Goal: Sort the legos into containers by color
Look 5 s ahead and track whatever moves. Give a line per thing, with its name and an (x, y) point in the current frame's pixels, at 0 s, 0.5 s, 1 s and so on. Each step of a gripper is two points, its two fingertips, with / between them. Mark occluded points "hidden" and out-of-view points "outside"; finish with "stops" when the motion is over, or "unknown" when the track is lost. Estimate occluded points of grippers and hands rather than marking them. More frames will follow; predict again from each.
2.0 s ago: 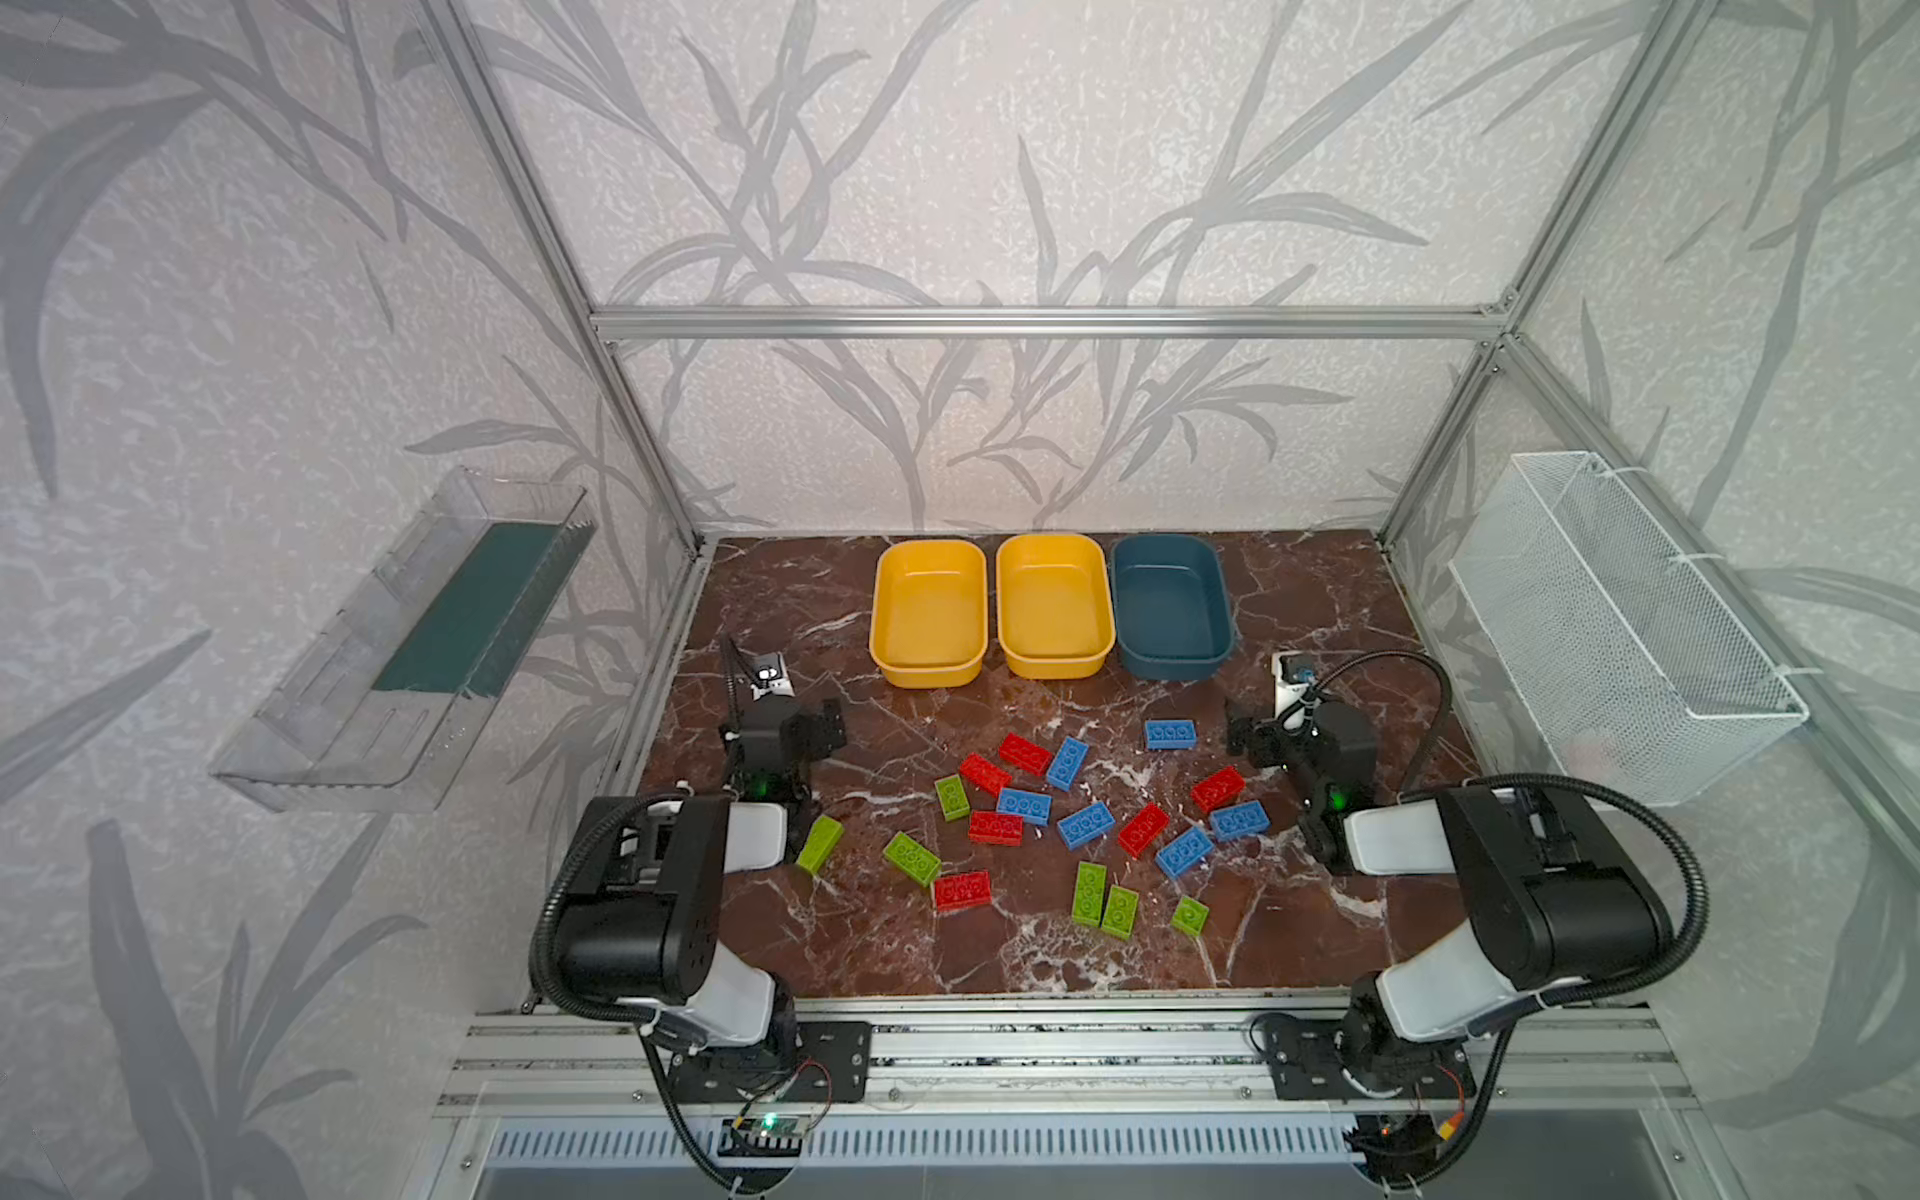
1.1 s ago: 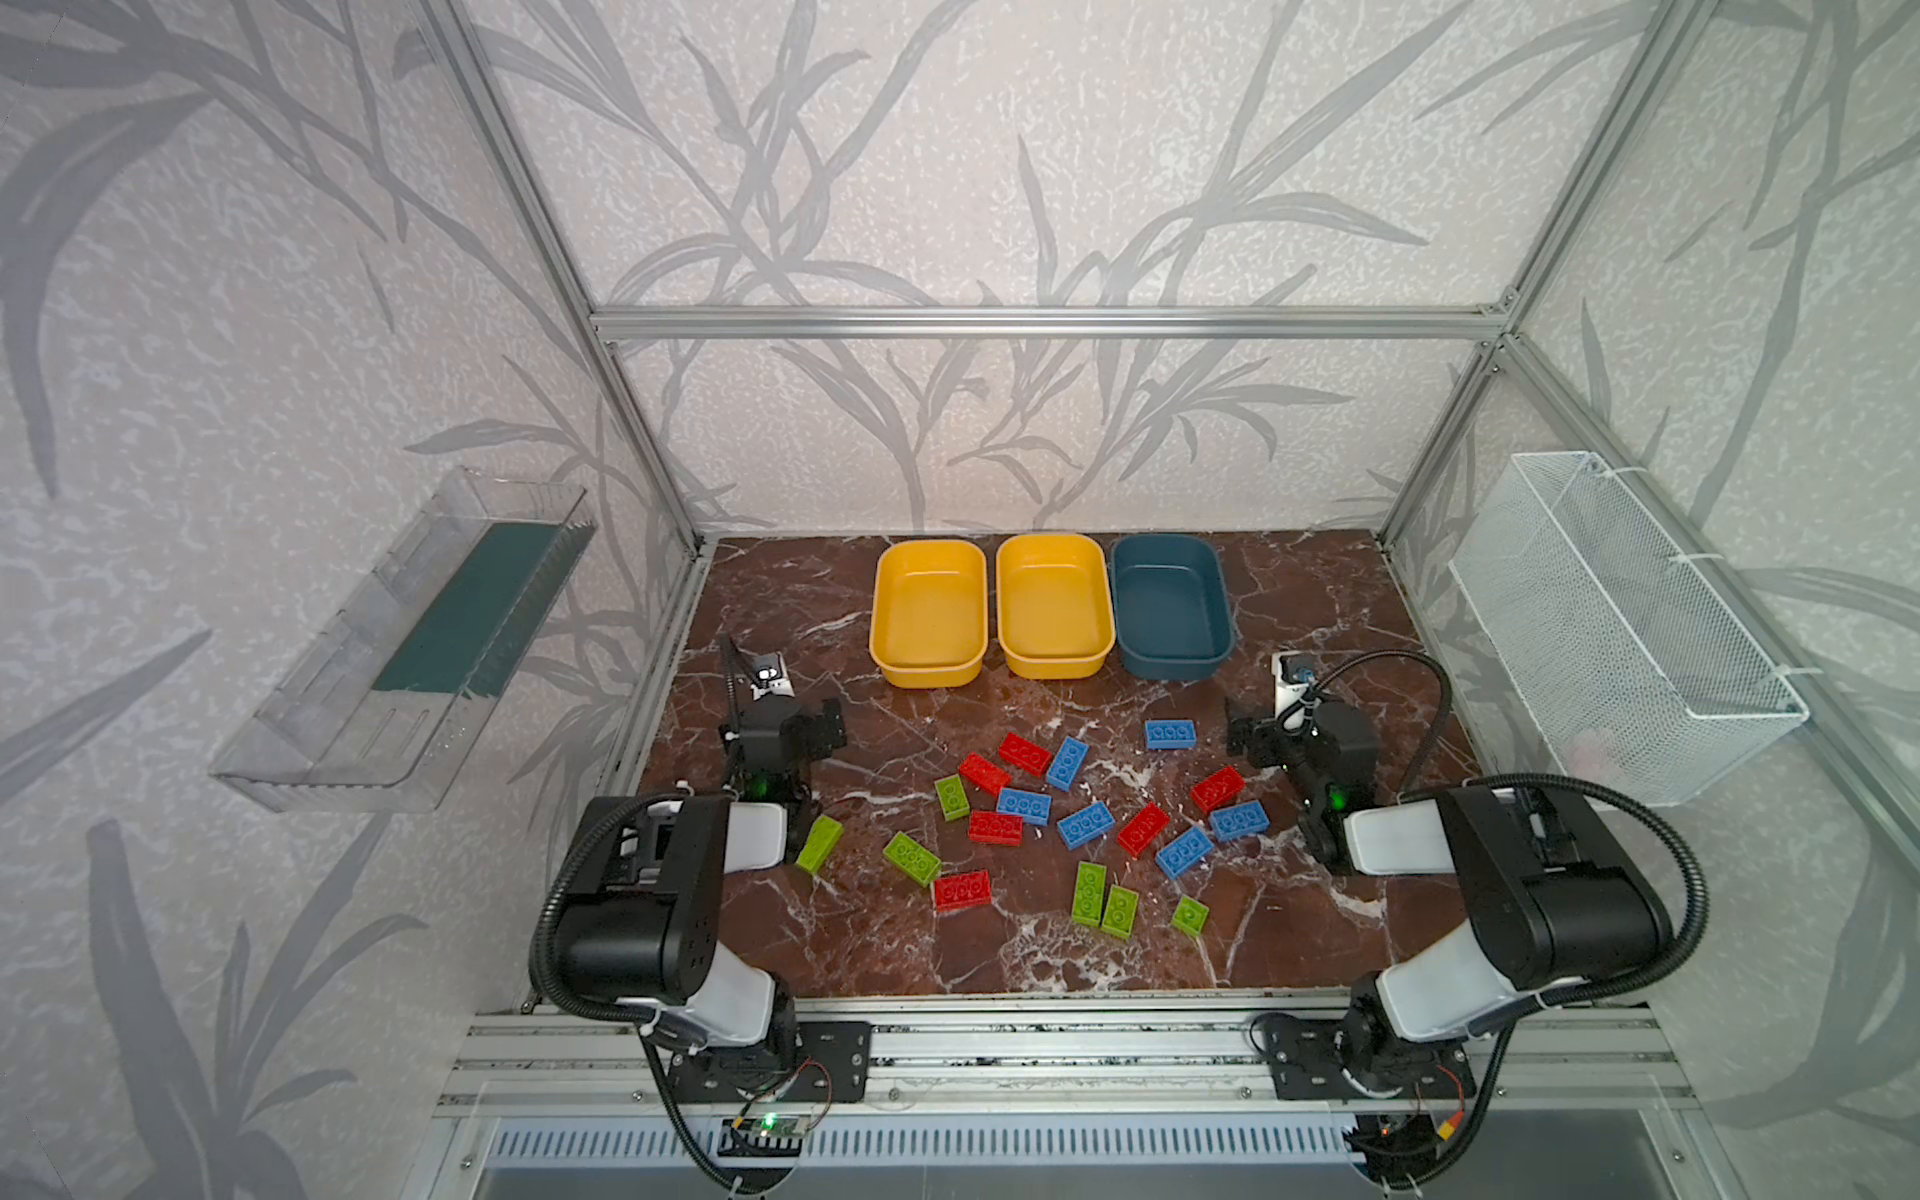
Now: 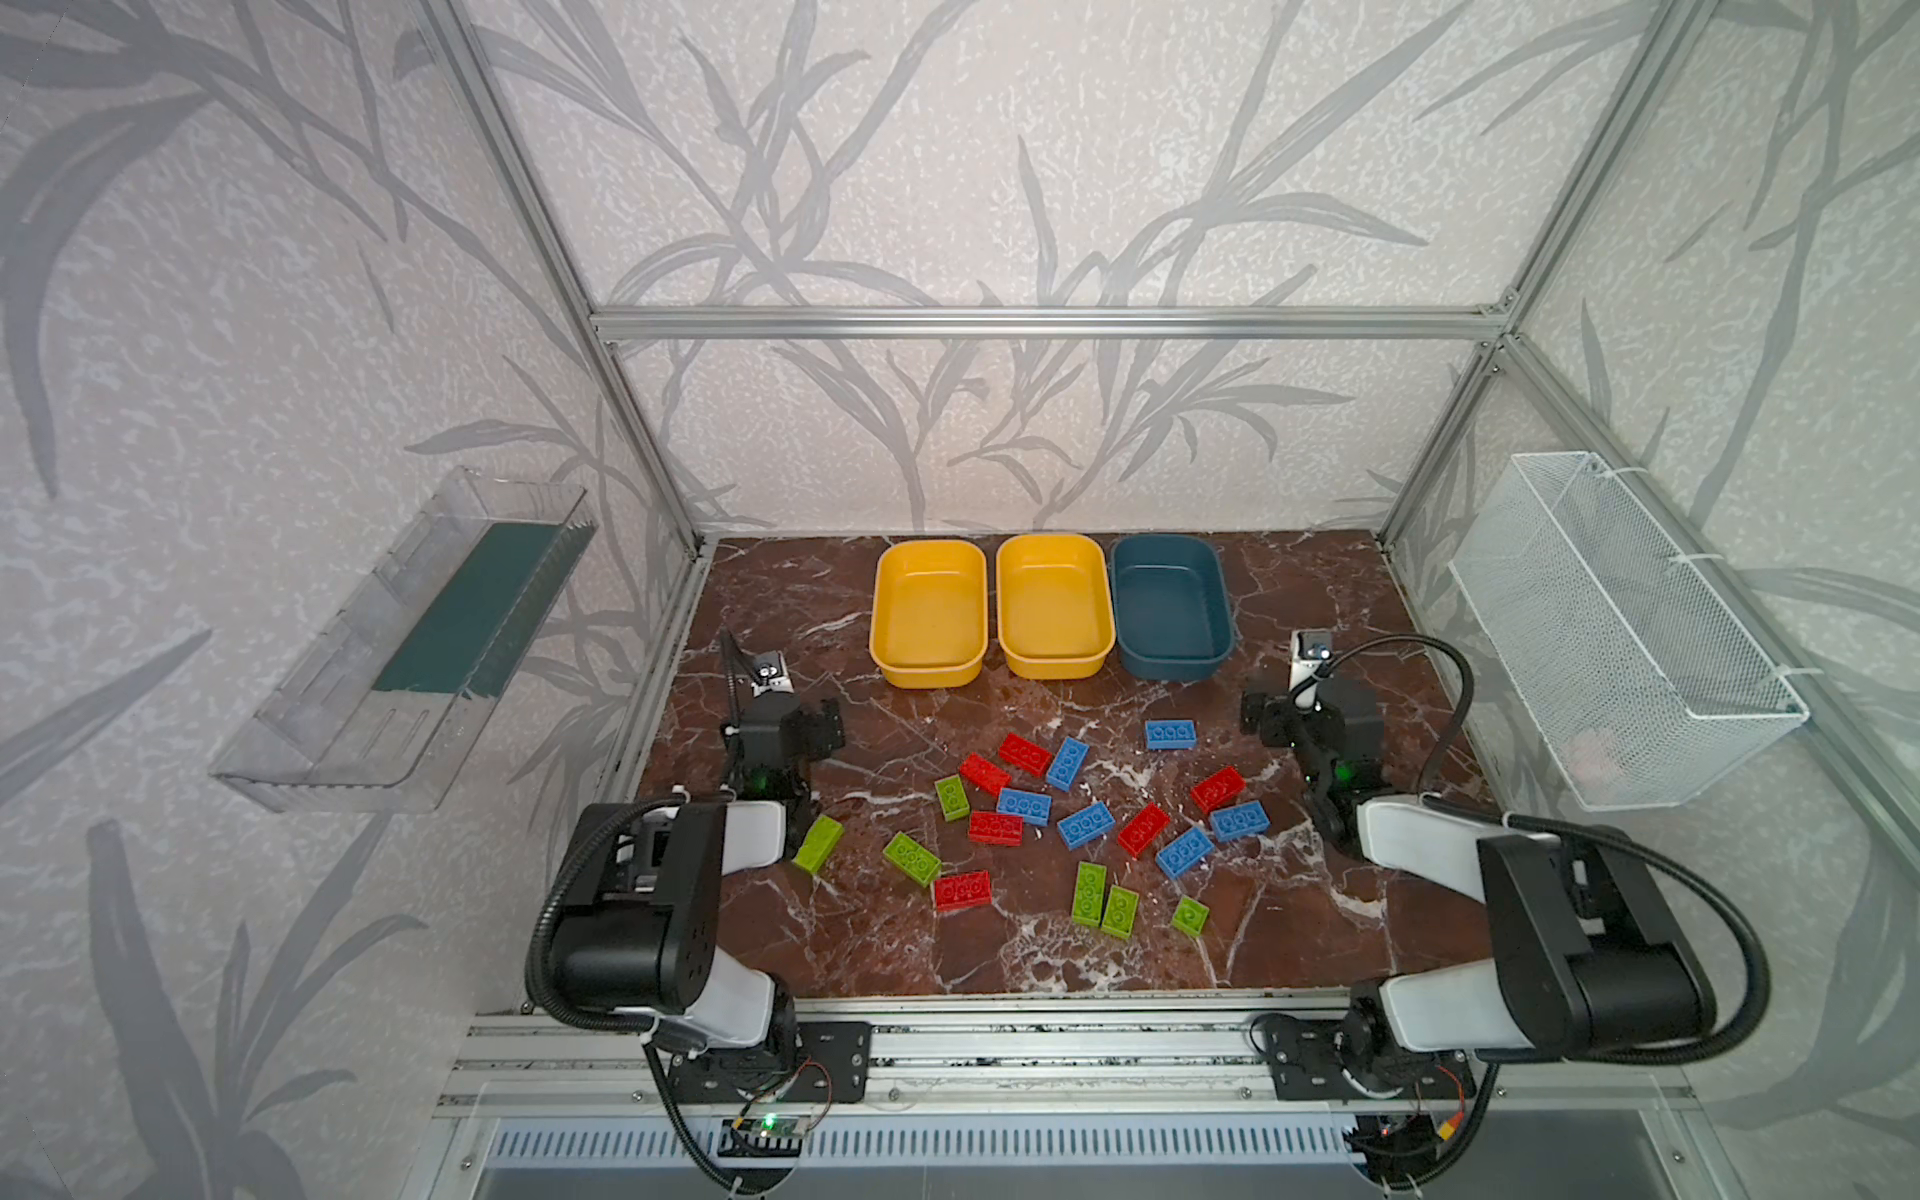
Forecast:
blue lego brick: (1170, 732) (1170, 732) (1170, 732) (1170, 732) (1170, 732) (1158, 738) (1155, 738) (1095, 650) (1032, 633) stops
robot's left gripper: (749, 709)/(819, 697) (820, 662)/(895, 662) (916, 710)/(991, 728) (914, 722)/(990, 740) (914, 727)/(989, 746) (913, 727)/(988, 746) (907, 723)/(983, 741) (912, 726)/(987, 746) (935, 706)/(1009, 727) (936, 722)/(1012, 745) (937, 779)/(1012, 808)
robot's right gripper: (1251, 678)/(1326, 677) (1256, 648)/(1336, 660) (1161, 735)/(1223, 734) (1135, 735)/(1191, 734) (1135, 737)/(1193, 736) (1114, 731)/(1167, 733) (1130, 734)/(1153, 736) (1083, 660)/(1106, 660) (1021, 610)/(1049, 608) (1041, 642)/(1089, 635) (1079, 760)/(1130, 756)

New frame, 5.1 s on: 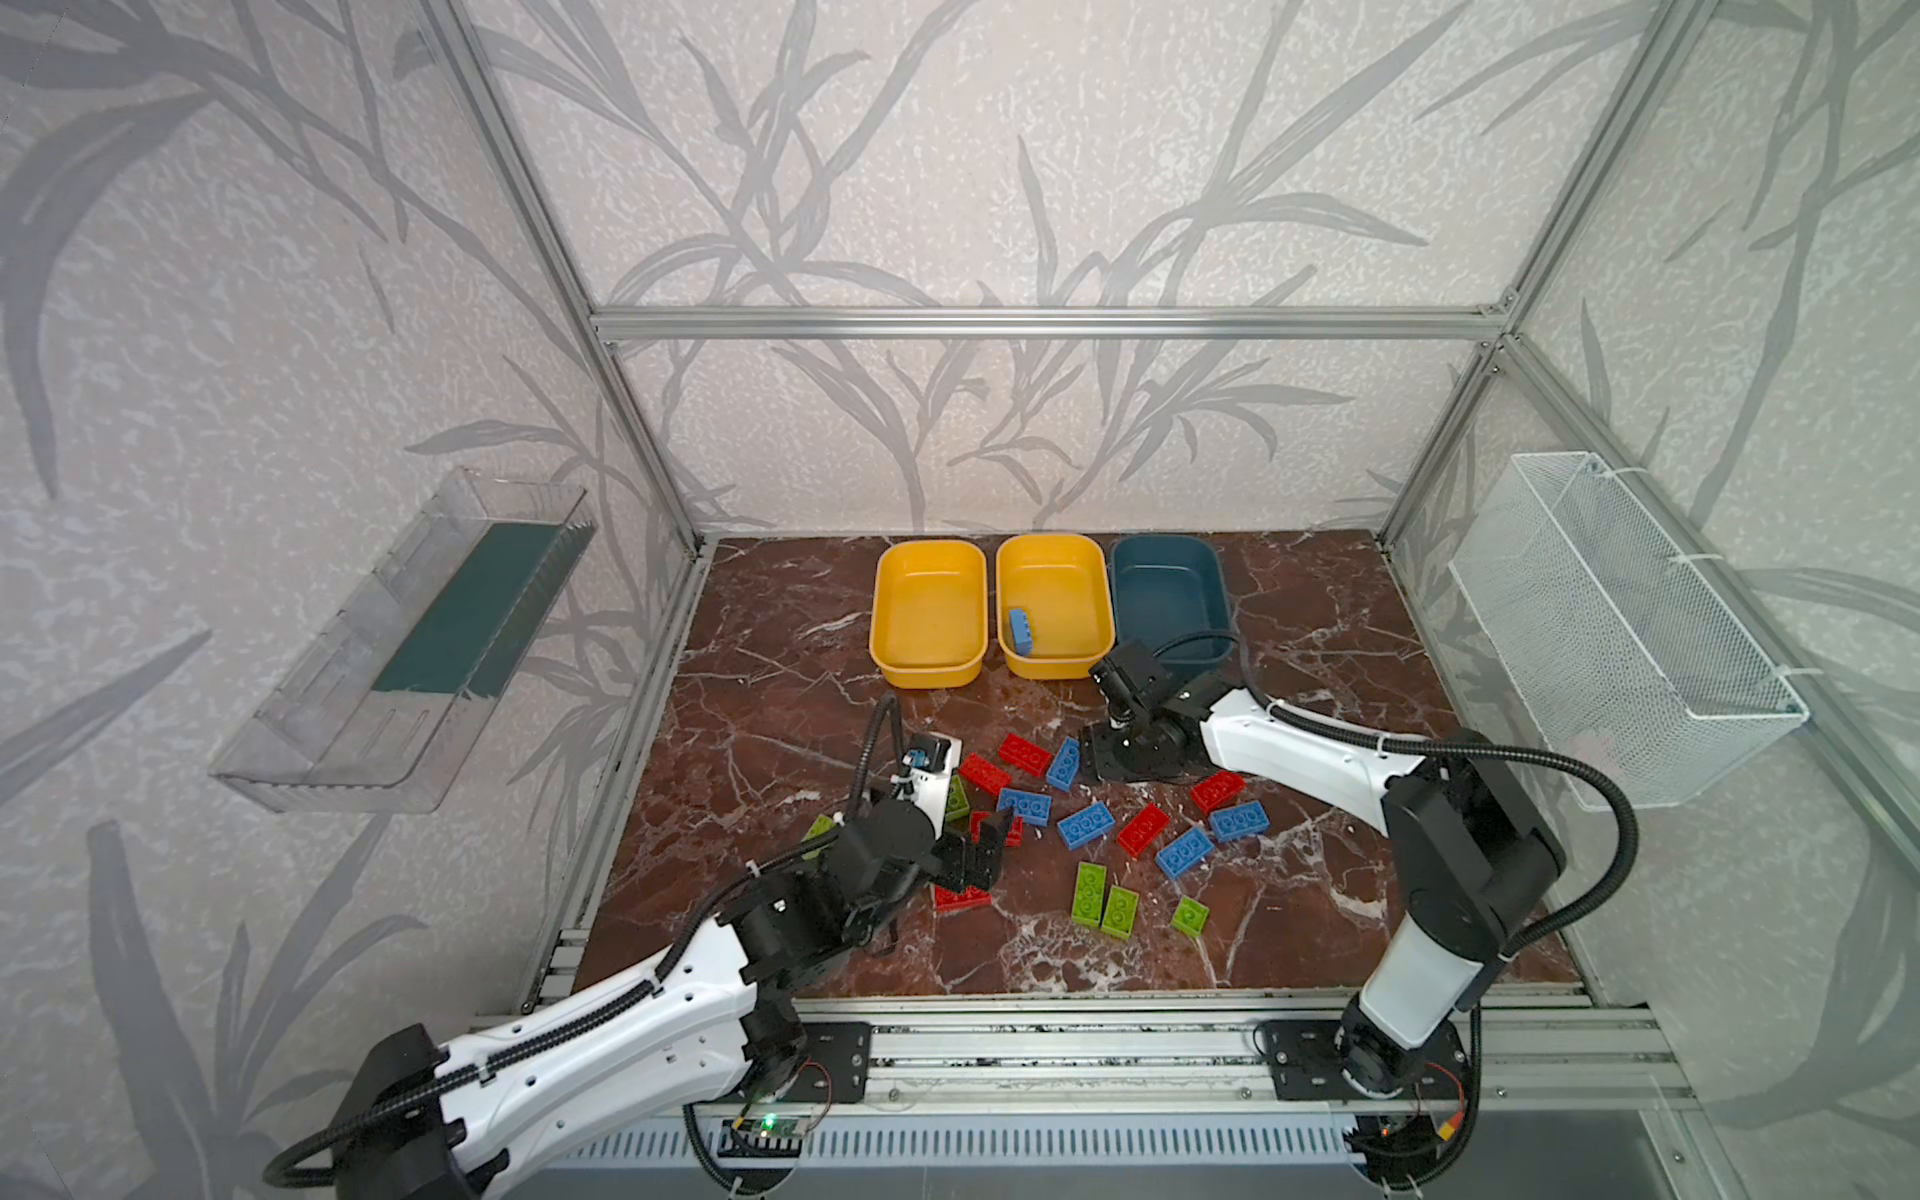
blue lego brick: (1065, 762) (1065, 762) (1065, 762) (1065, 762) (1063, 672) (1047, 624) (1032, 606) stops
robot's left gripper: (934, 783)/(1009, 811) (908, 790)/(984, 812) (902, 794)/(979, 817) (901, 794)/(978, 817) (912, 789)/(989, 812) (950, 734)/(1026, 752) (957, 726)/(1032, 743) (913, 769)/(988, 786) (882, 799)/(956, 809) (875, 807)/(950, 815) (867, 807)/(944, 812)
robot's right gripper: (1078, 768)/(1129, 764) (1058, 772)/(1106, 771) (1042, 776)/(1087, 774) (1055, 772)/(1072, 772) (1055, 690)/(1072, 689) (1040, 596)/(1059, 598) (1038, 606)/(1080, 606) (1067, 770)/(1122, 752) (1068, 831)/(1132, 803) (1061, 836)/(1112, 813) (1063, 800)/(1105, 780)

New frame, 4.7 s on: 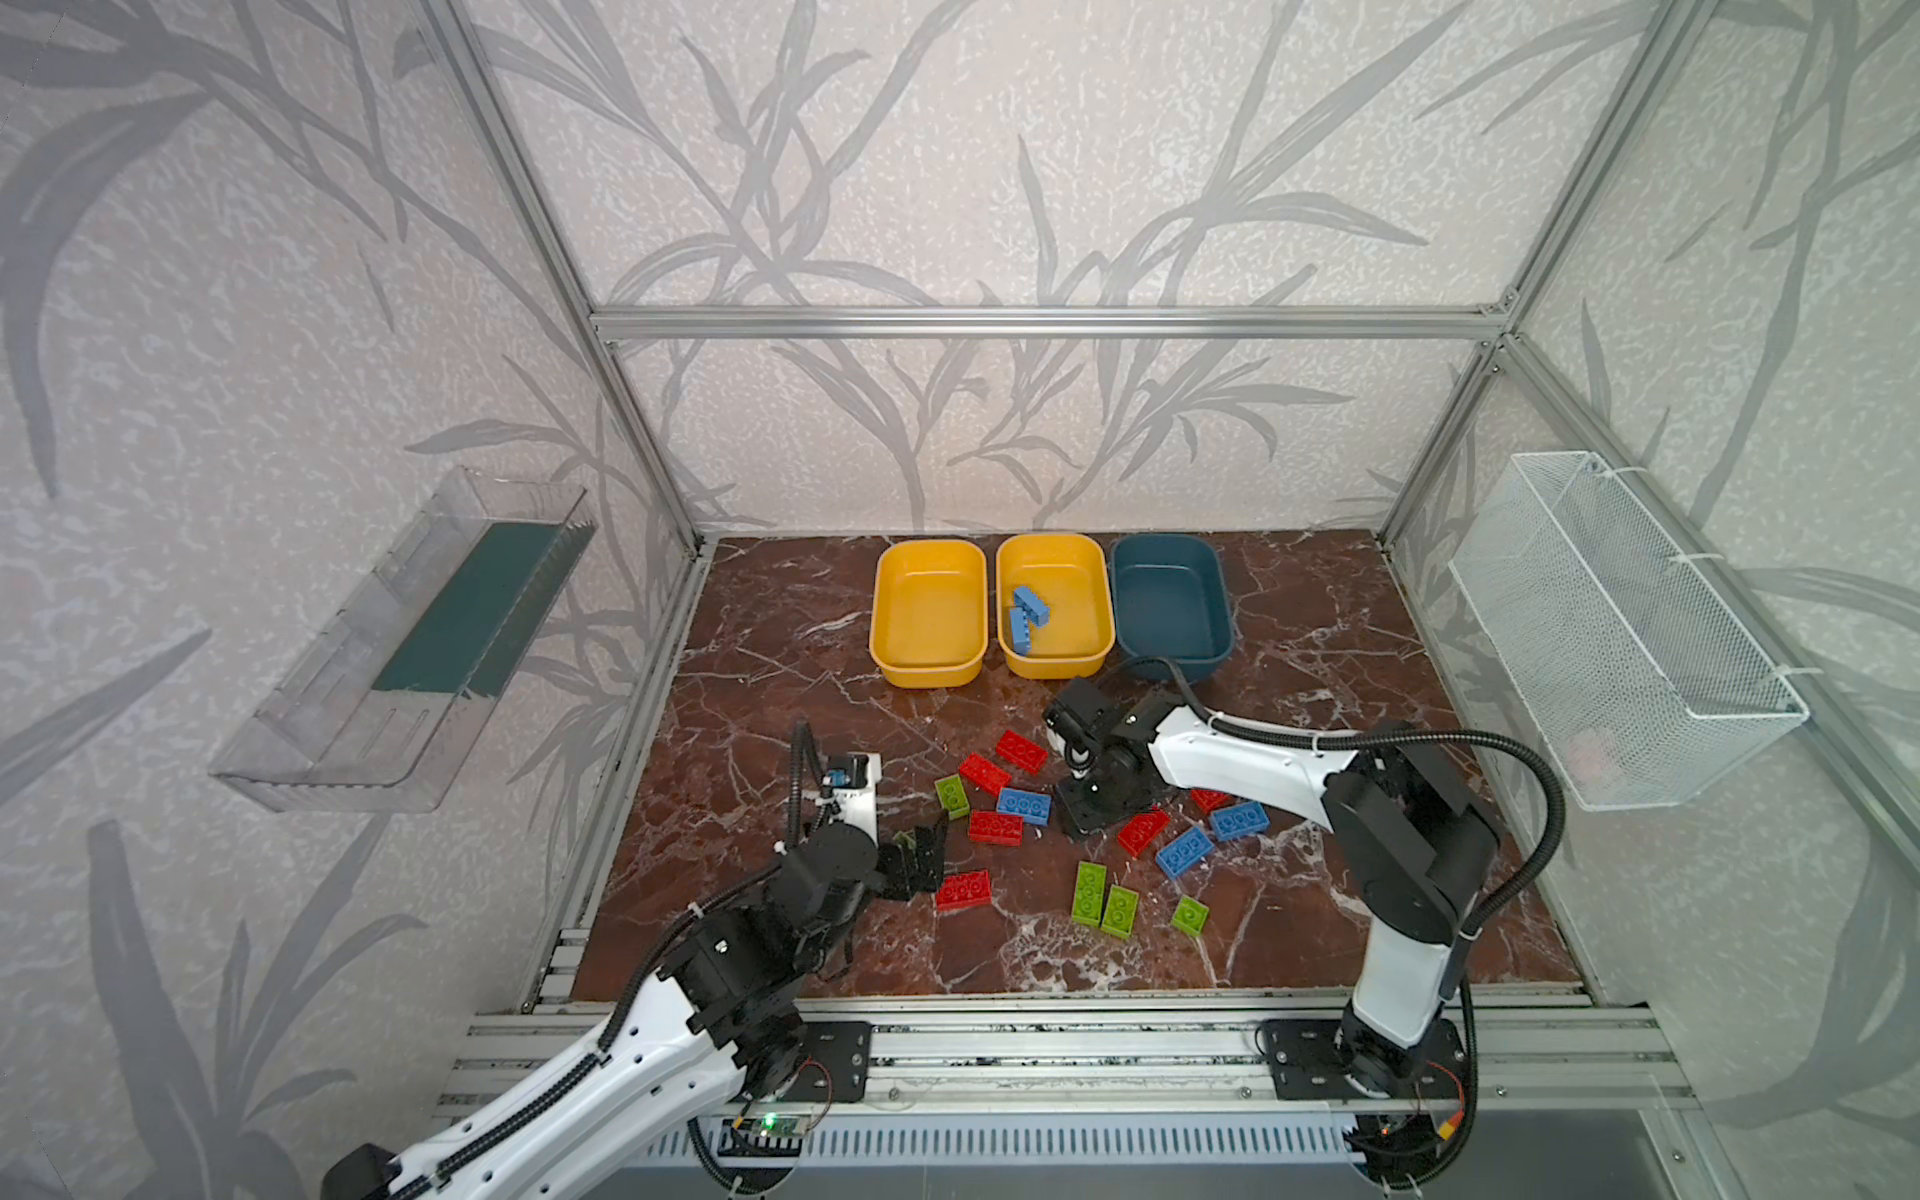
blue lego brick: (1080, 816) hidden (1053, 615) stops
blue lego brick: (1236, 819) (1236, 819) (1236, 819) (1236, 819) (1236, 819) (1235, 817) (1225, 803) (1215, 789) (1206, 777) hidden (1047, 618)
robot's left gripper: (871, 809)/(946, 817) (876, 804)/(953, 811) (927, 751)/(1003, 764) (942, 742)/(1017, 760) (983, 787)/(1055, 820) (1005, 808)/(1076, 849) (987, 804)/(1060, 842) (966, 804)/(1040, 841) (943, 798)/(1020, 829) (915, 787)/(991, 802) (908, 765)/(985, 774)
robot's right gripper: (1063, 829)/(1103, 811) (1047, 722)/(1091, 705) (1033, 592)/(1074, 585) (1048, 615)/(1103, 605) (1155, 738)/(1224, 720) (1199, 804)/(1273, 798) (1192, 818)/(1259, 818) (1200, 820)/(1250, 821) (1167, 745)/(1217, 745) (1075, 609)/(1118, 609) (1028, 593)/(1081, 590)

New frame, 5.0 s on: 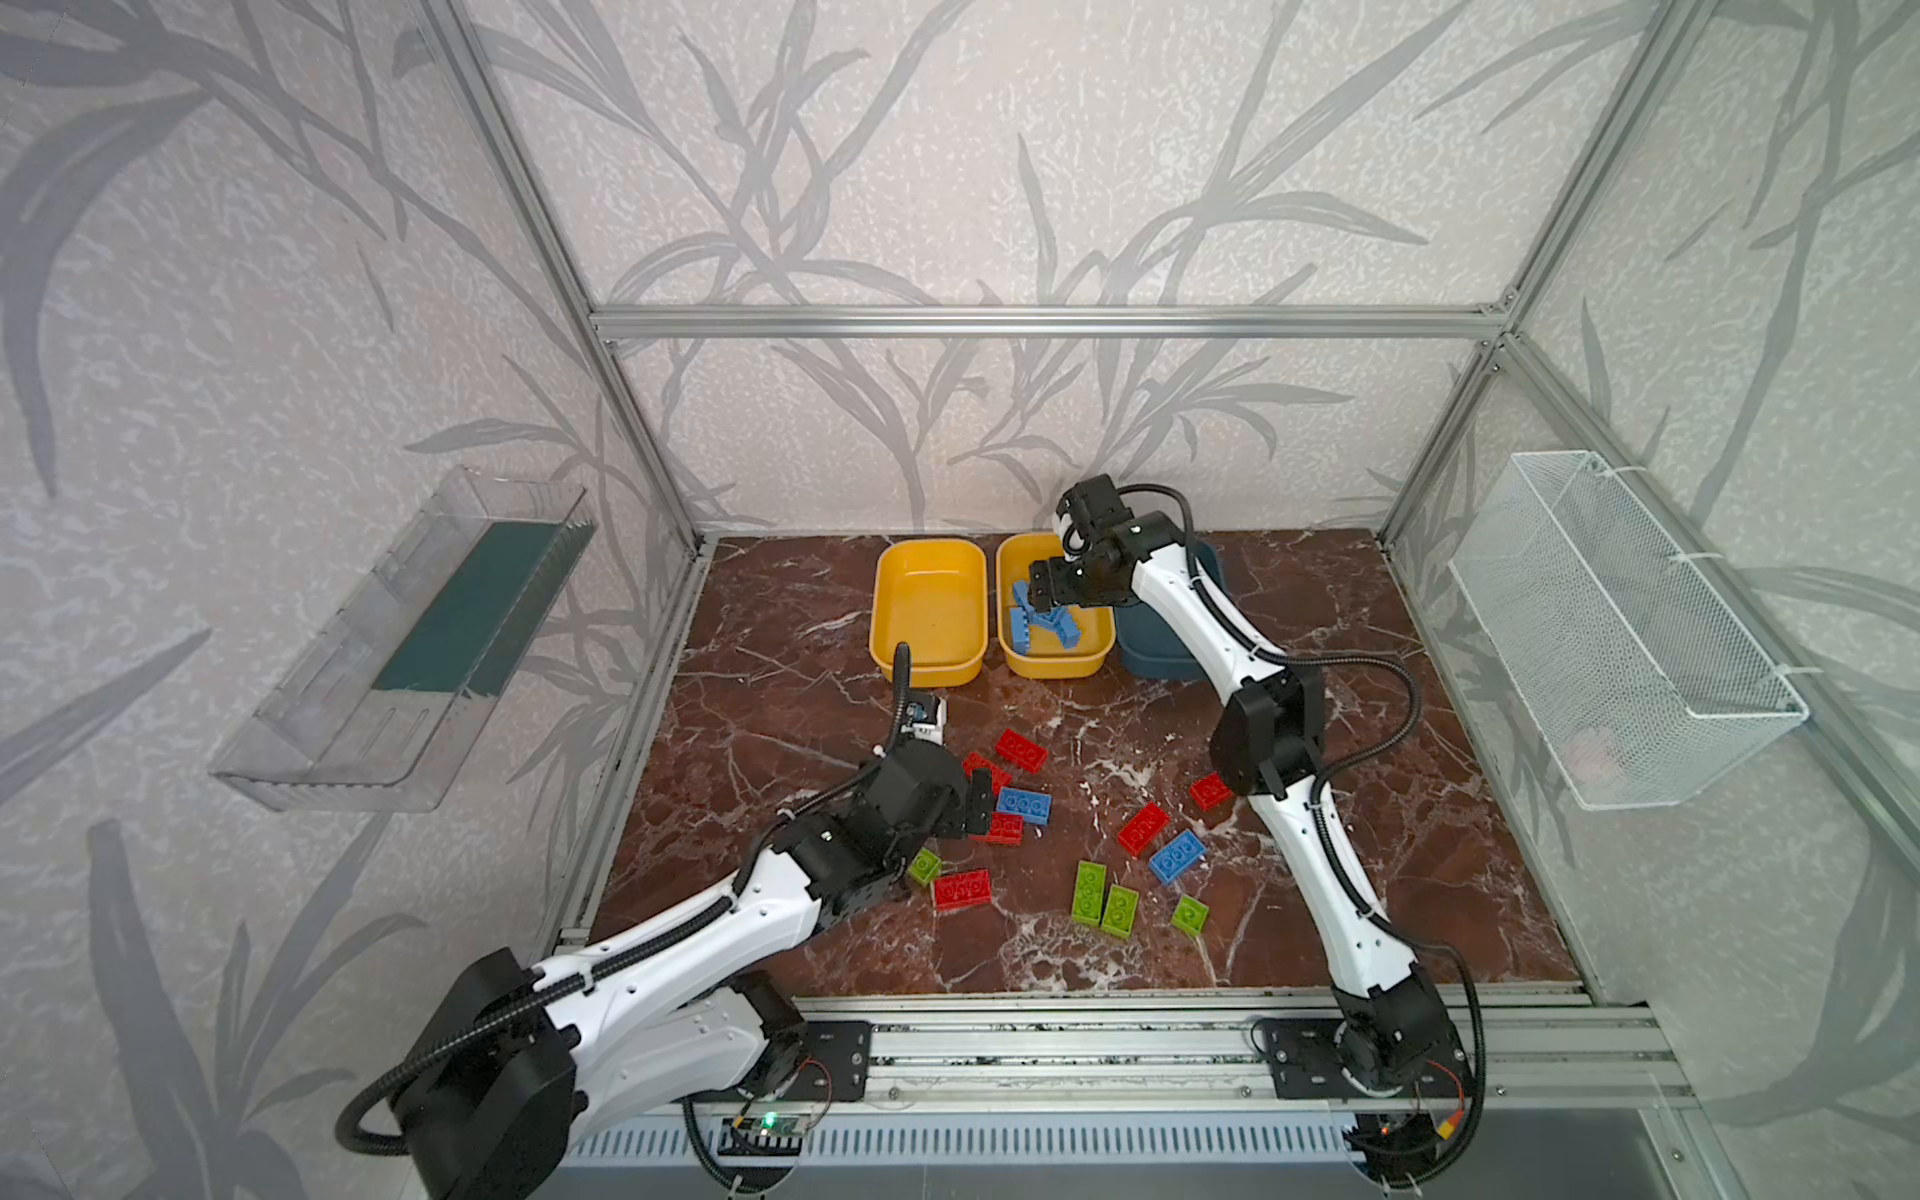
blue lego brick: (1047, 618) hidden hidden (1086, 621) (1086, 621) hidden hidden hidden hidden (1086, 621) (1086, 621)
blue lego brick: (1176, 855) (1176, 855) hidden hidden hidden hidden hidden hidden hidden (1059, 585) (1059, 585)
robot's left gripper: (908, 764)/(985, 774) (924, 769)/(998, 782) (987, 827)/(1054, 863) (998, 827)/(1064, 865) (990, 817)/(1058, 854) (976, 817)/(1046, 851) (956, 814)/(1029, 846) (926, 782)/(1001, 799) (957, 771)/(1031, 787) (977, 798)/(1049, 816) (997, 793)/(1066, 808)
robot's right gripper: (1028, 599)/(1082, 595) (1058, 616)/(1120, 604) (1150, 826)/(1212, 808) (1143, 864)/(1204, 848) (1140, 863)/(1186, 848) (1148, 846)/(1196, 832) (1094, 711)/(1140, 699) (1034, 599)/(1079, 590) (1046, 623)/(1109, 609) (1133, 749)/(1203, 734) (1169, 786)/(1241, 771)

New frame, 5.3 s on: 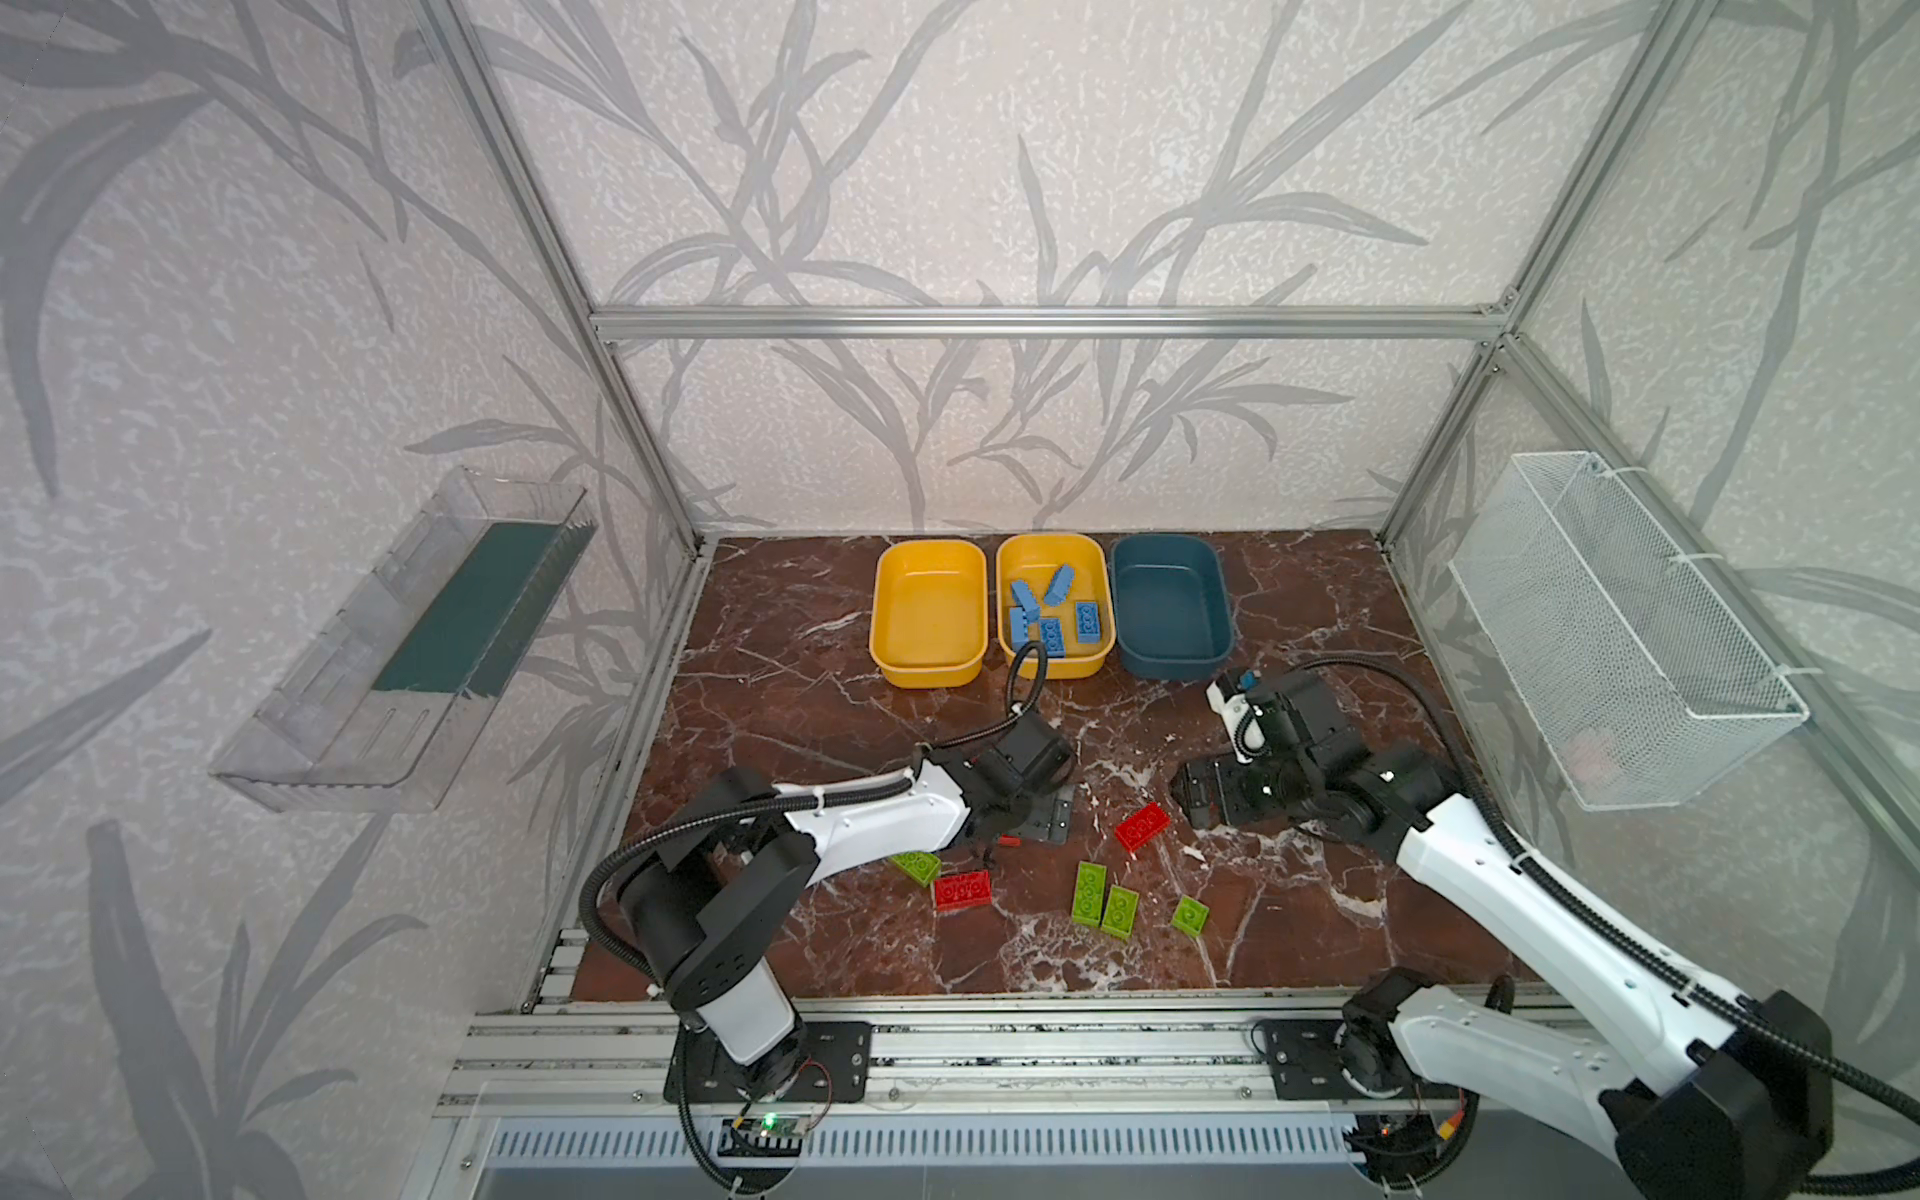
robot's left gripper: (991, 797)/(1060, 810) (1003, 798)/(1048, 805) (999, 789)/(1044, 798) (1036, 645)/(1081, 650) (1028, 581)/(1087, 583) (964, 660)/(1031, 666) (945, 731)/(1010, 747) (985, 723)/(1045, 746) (998, 733)/(1053, 757) (1008, 739)/(1048, 757) (1022, 705)/(1064, 720)

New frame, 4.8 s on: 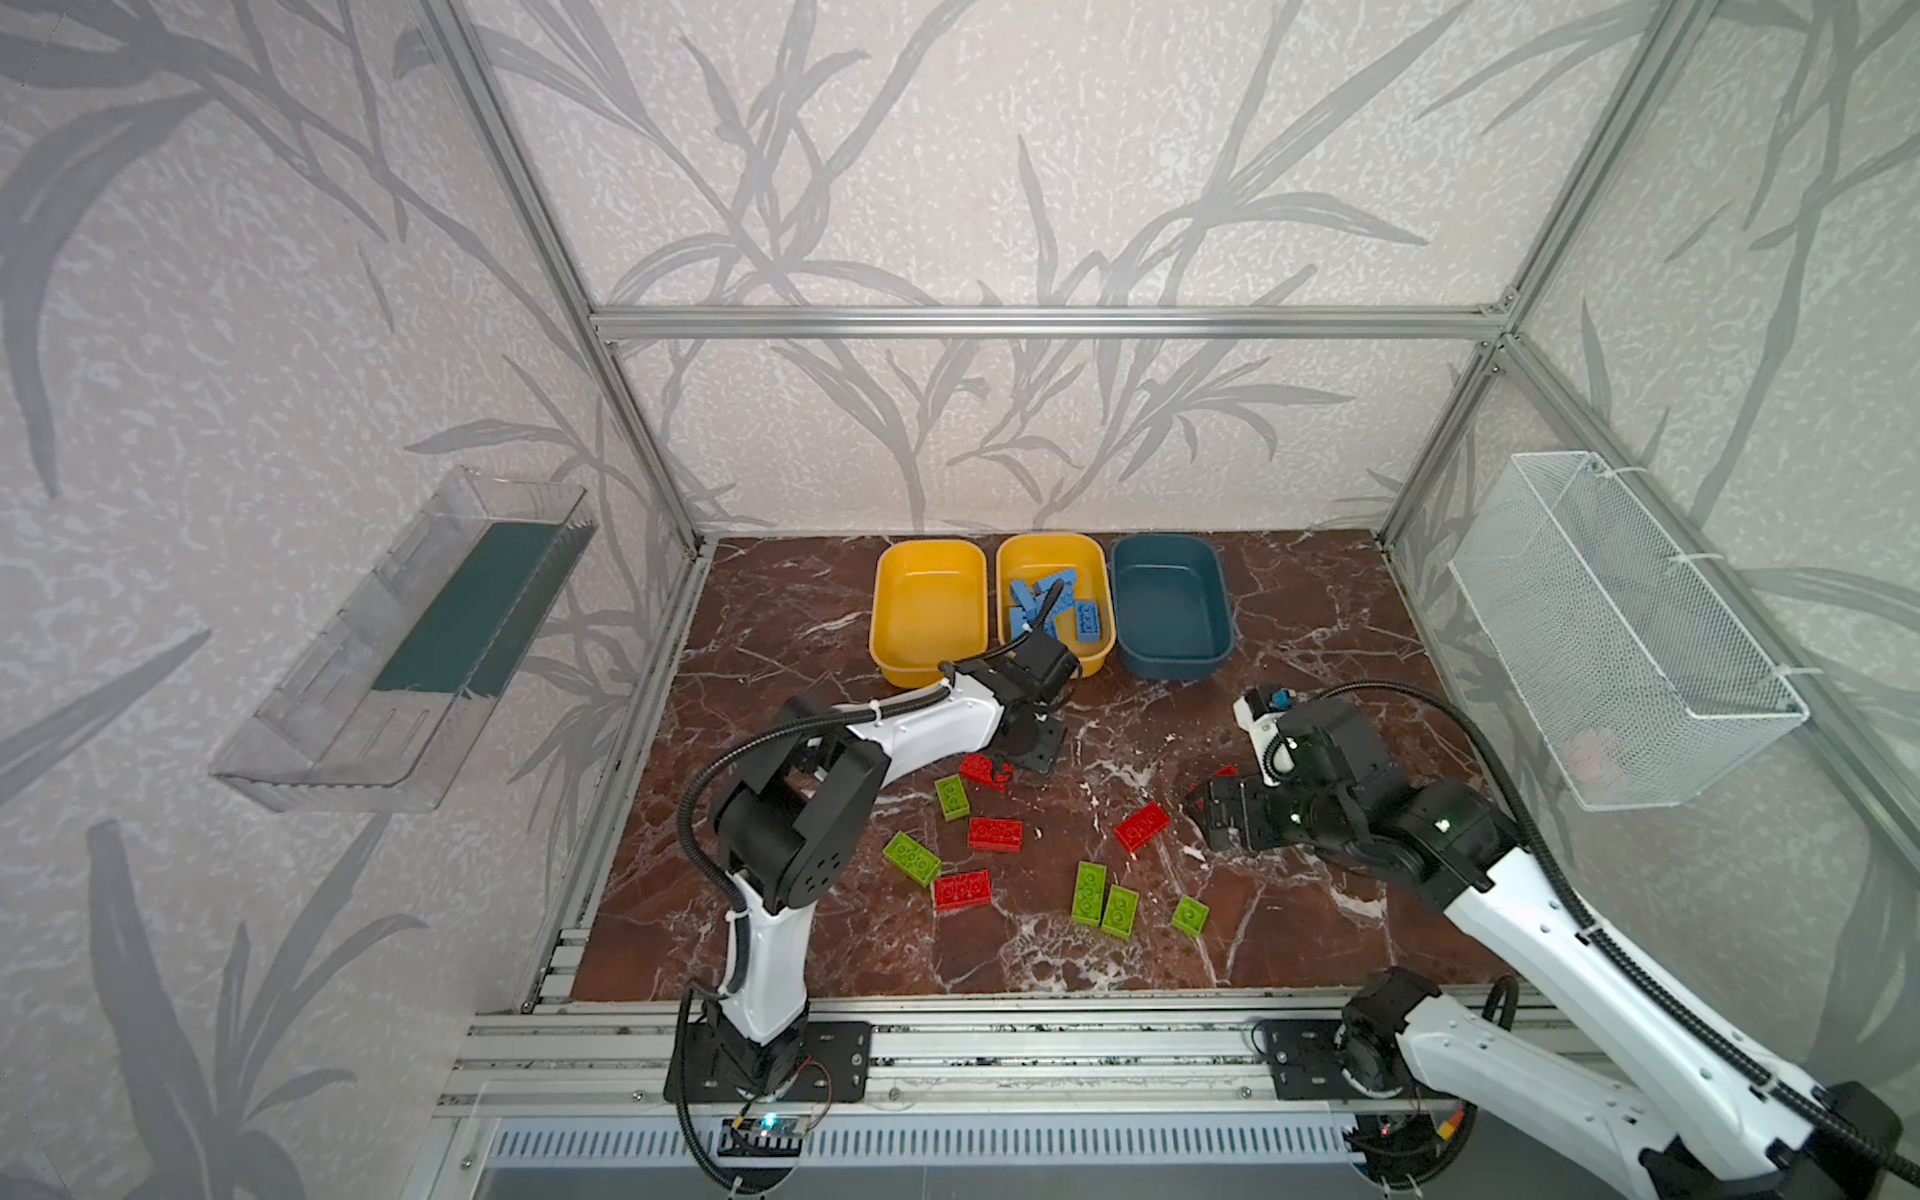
red lego brick: (1215, 789) (1215, 789) (1215, 789) (1215, 789) (1215, 789) (1211, 789) (1207, 789) (1189, 784) hidden (1142, 620) (1137, 615)
robot's left gripper: (1007, 737)/(1048, 754) (1078, 622)/(1121, 633) (1140, 580)/(1189, 590) (1140, 563)/(1207, 575) (986, 694)/(1060, 697) (900, 752)/(978, 747) (879, 764)/(958, 755) (880, 762)/(959, 755) (905, 756)/(984, 754) (915, 749)/(994, 751) (926, 769)/(1003, 775)
robot's right gripper: (1185, 805)/(1259, 794) (1195, 811)/(1269, 803) (1201, 800)/(1275, 796) (1207, 794)/(1284, 797) (1204, 800)/(1270, 813) (1199, 781)/(1254, 805) (1179, 772)/(1217, 788) (1170, 776)/(1191, 783) (1159, 631)/(1181, 635) (1128, 594)/(1179, 601) (1115, 671)/(1185, 669)

